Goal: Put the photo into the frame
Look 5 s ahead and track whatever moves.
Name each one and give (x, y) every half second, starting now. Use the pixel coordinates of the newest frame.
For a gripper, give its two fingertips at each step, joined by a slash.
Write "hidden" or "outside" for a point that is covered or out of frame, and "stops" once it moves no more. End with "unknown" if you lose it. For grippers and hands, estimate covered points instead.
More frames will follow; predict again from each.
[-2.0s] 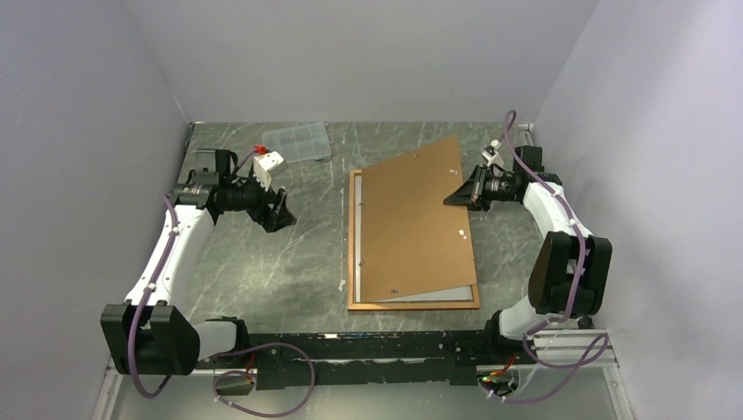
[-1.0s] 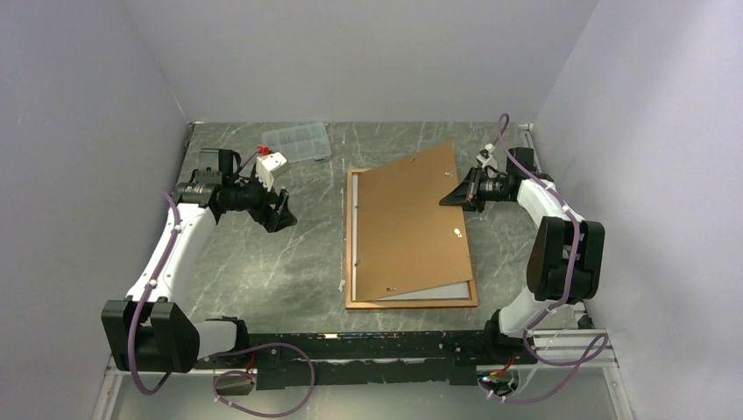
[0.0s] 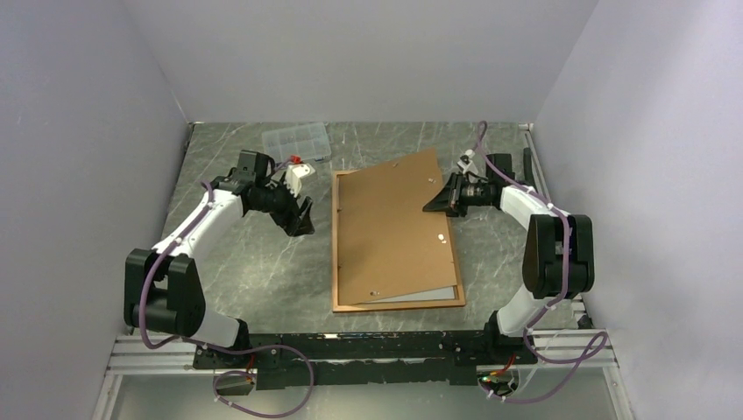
robot's left gripper: (300, 214)/(314, 230) (301, 218)/(314, 234) (299, 221)/(312, 236) (298, 222)/(311, 237) (297, 223)/(310, 238) (306, 236)/(316, 246) (316, 247)/(322, 249) (319, 247)/(323, 248) (320, 247)/(323, 249) (315, 228)/(320, 229) (320, 220)/(324, 220)
robot's right gripper: (423, 209)/(424, 210) (413, 211)/(430, 222) (410, 216)/(433, 225) (411, 219)/(440, 222) (413, 213)/(440, 217) (388, 235)/(389, 235) (350, 268)/(350, 268) (334, 268)/(334, 268) (332, 266)/(333, 266) (333, 235)/(335, 234) (336, 218)/(338, 218)

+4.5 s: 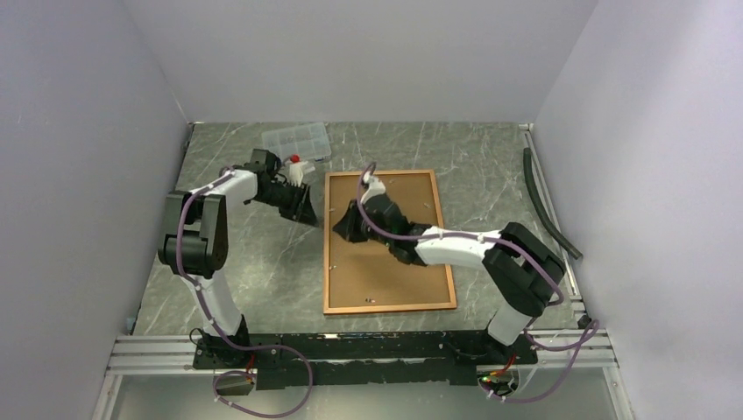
robot's left gripper: (315, 223)/(319, 225) (320, 221)/(324, 221) (324, 227)/(327, 227) (324, 229)/(327, 229) (311, 237)/(314, 240) (320, 261)/(321, 266) (351, 290)/(351, 298) (331, 253)/(334, 271) (297, 192)/(308, 199) (301, 201)/(308, 204) (302, 222)/(305, 224)
robot's right gripper: (335, 227)/(337, 227) (336, 220)/(338, 220) (332, 218)/(333, 218) (329, 214)/(335, 215) (402, 150)/(427, 162) (418, 179)/(441, 194) (382, 162)/(403, 175) (384, 159)/(409, 171) (433, 221)/(459, 239) (435, 256)/(460, 276) (435, 229)/(459, 248)

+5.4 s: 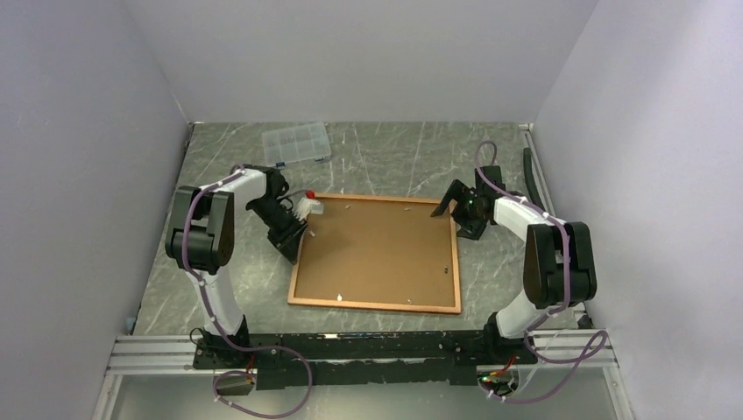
robot's left gripper: (294, 260)/(296, 263) (289, 227)/(296, 228) (297, 242)/(299, 242) stops
robot's right gripper: (433, 215)/(456, 233) (406, 175)/(429, 185) (331, 215)/(346, 215) (310, 229)/(322, 229) (303, 232)/(314, 232) (299, 240)/(309, 239) (298, 239)/(307, 239) (298, 238)/(307, 239) (298, 238)/(307, 239) (303, 241)/(313, 243) (297, 239)/(307, 241)

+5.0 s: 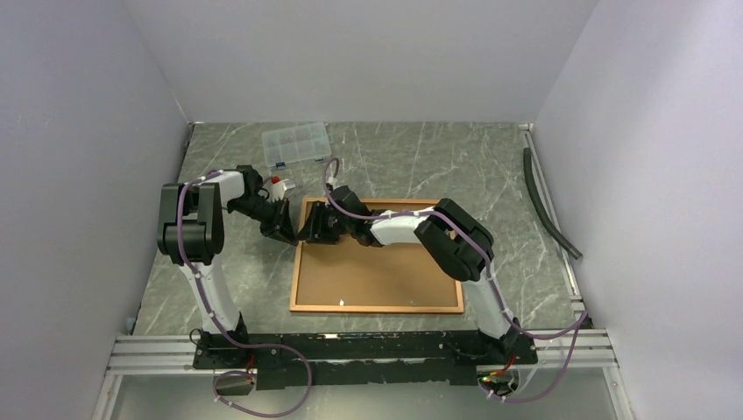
wooden picture frame: (376, 253) (376, 253) (376, 253) (376, 253) (376, 253) (376, 253) (376, 253) (376, 253) (376, 253) (375, 252) (365, 242)
brown backing board: (376, 253) (376, 253) (376, 253) (376, 253) (376, 253) (376, 253) (376, 253) (376, 253) (376, 253) (375, 252) (365, 242)
robot's left gripper: (298, 243)/(298, 243) (297, 243)/(297, 243) (298, 243)/(298, 243) (297, 244)/(297, 244) (297, 244)/(297, 244) (297, 244)/(297, 244) (297, 243)/(297, 243) (294, 242)/(294, 242) (284, 261)/(284, 261) (287, 283)/(287, 284) (302, 305)/(303, 309)
robot's right gripper: (297, 239)/(307, 241) (297, 238)/(306, 240) (297, 238)/(307, 241) (303, 239)/(314, 244) (298, 238)/(309, 244) (296, 235)/(306, 241) (296, 234)/(306, 239) (292, 229)/(309, 236) (422, 173)/(445, 191) (430, 210)/(453, 229) (394, 175)/(416, 190)

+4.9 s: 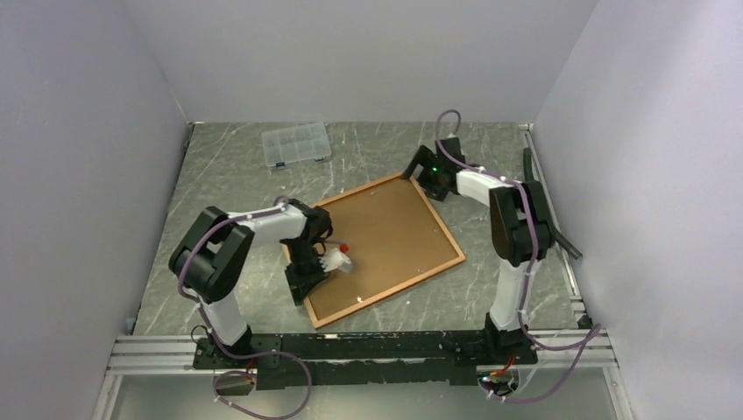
wooden picture frame: (367, 241) (354, 243) (348, 244) (351, 244) (370, 248) stops
brown backing board: (367, 241) (354, 243) (348, 244) (351, 244) (370, 248) stops
robot's left gripper: (299, 303)/(299, 304) (318, 273)/(320, 282) (262, 203)/(265, 204) (270, 228)/(272, 228) (290, 258)/(291, 259) (294, 251)/(296, 251) stops
robot's right gripper: (401, 178)/(423, 194) (385, 176)/(410, 189) (399, 228)/(426, 241) (388, 268)/(412, 283) (412, 230)/(436, 247) (369, 234)/(393, 242) (312, 248)/(332, 249) (305, 251)/(323, 252) (298, 253)/(316, 253) (295, 253)/(312, 254) (293, 250)/(309, 252)

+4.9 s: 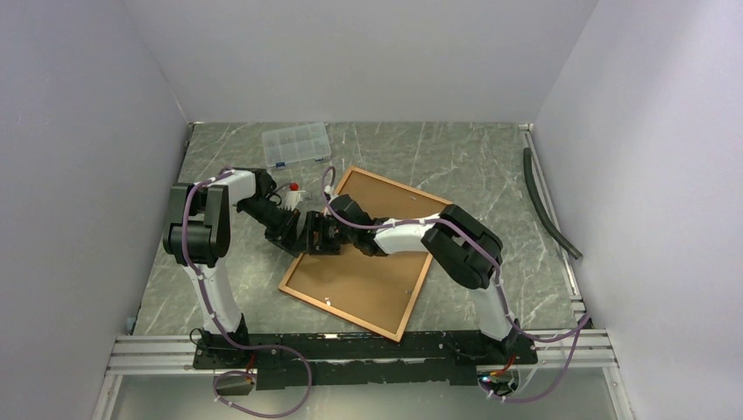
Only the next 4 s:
wooden picture frame: (370, 248) (370, 248) (370, 248) (376, 250) (385, 254) stops
brown backing board: (370, 248) (370, 248) (370, 248) (376, 250) (385, 254) stops
robot's left gripper: (298, 255)/(299, 255) (298, 255)/(299, 255) (298, 248)/(300, 248) (311, 243)/(311, 243) (320, 259)/(321, 259) (327, 233)/(330, 233) stops
robot's right gripper: (293, 251)/(310, 253) (291, 248)/(308, 251) (327, 229)/(349, 233) (359, 222)/(381, 230) (342, 212)/(361, 220) (338, 210)/(354, 218) (336, 210)/(351, 218) (331, 210)/(345, 218) (329, 211)/(343, 218)

